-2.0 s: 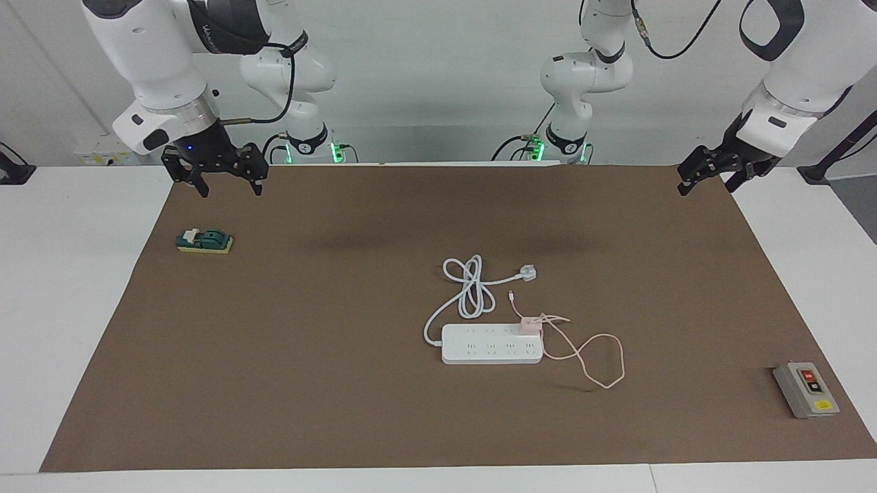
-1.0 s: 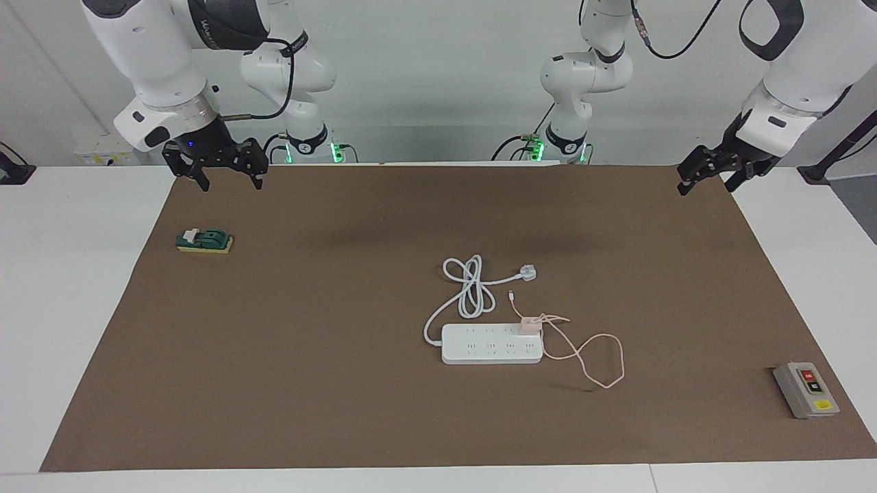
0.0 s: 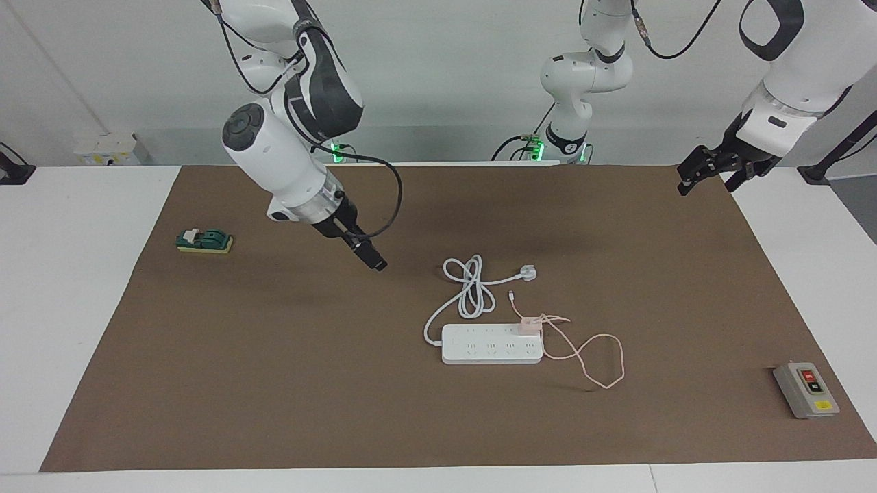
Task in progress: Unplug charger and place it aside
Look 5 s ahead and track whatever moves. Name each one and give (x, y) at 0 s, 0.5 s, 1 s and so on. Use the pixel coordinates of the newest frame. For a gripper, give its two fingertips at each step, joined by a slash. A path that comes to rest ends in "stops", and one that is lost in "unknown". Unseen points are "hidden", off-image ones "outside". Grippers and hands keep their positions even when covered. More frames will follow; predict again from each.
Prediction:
robot's left gripper: (686, 190)/(729, 187) (686, 190)/(729, 187) (686, 190)/(729, 187) (686, 190)/(729, 187) (686, 190)/(729, 187) (686, 190)/(729, 187) (686, 190)/(729, 187) (686, 190)/(729, 187) (686, 190)/(729, 187) (686, 190)/(729, 186) (665, 225)/(692, 203)
robot's right gripper: (356, 237)/(377, 262) (420, 270)/(426, 306) (444, 304)/(448, 340) (460, 322)/(466, 360) stops

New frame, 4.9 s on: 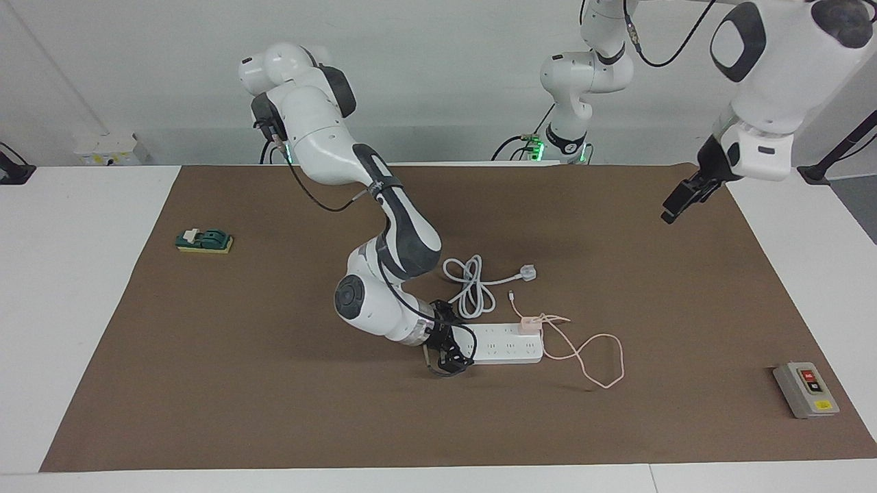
pink charger with cable: (530, 325) (530, 325) (530, 325) (530, 325) (530, 325) (536, 321) (582, 297) (622, 280) (668, 266) stops
robot's left gripper: (675, 215)/(705, 197) (625, 307)/(624, 269) (567, 342)/(561, 304) (542, 347)/(536, 311) (537, 340)/(533, 316) (534, 332)/(532, 321) (610, 295)/(608, 283) (697, 264)/(698, 253) (696, 262)/(703, 255) (688, 258)/(714, 240) (691, 199)/(731, 193)
robot's right gripper: (464, 327)/(472, 362) (464, 327)/(472, 362) (464, 327)/(472, 362) (464, 327)/(472, 362) (464, 327)/(472, 362) (464, 327)/(472, 362) (464, 327)/(472, 362) (464, 327)/(472, 363) (464, 326)/(472, 363) (423, 312)/(430, 351) (324, 282)/(348, 308)

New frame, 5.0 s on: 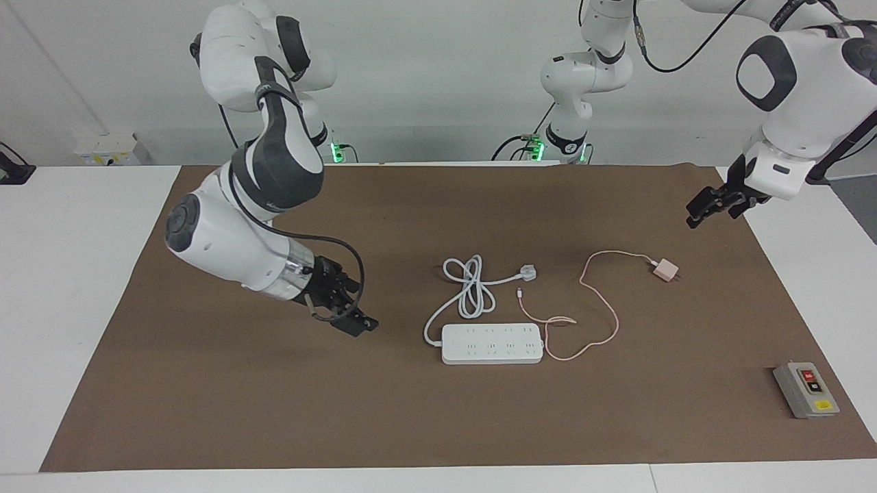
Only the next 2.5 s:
robot's left gripper: (691, 199)/(731, 192) (681, 183)/(723, 179) (676, 195)/(719, 192) stops
robot's right gripper: (324, 281)/(347, 308) (256, 250)/(300, 252) (214, 212)/(266, 207) (219, 179)/(269, 176) (196, 185)/(246, 184) (198, 180)/(248, 178)

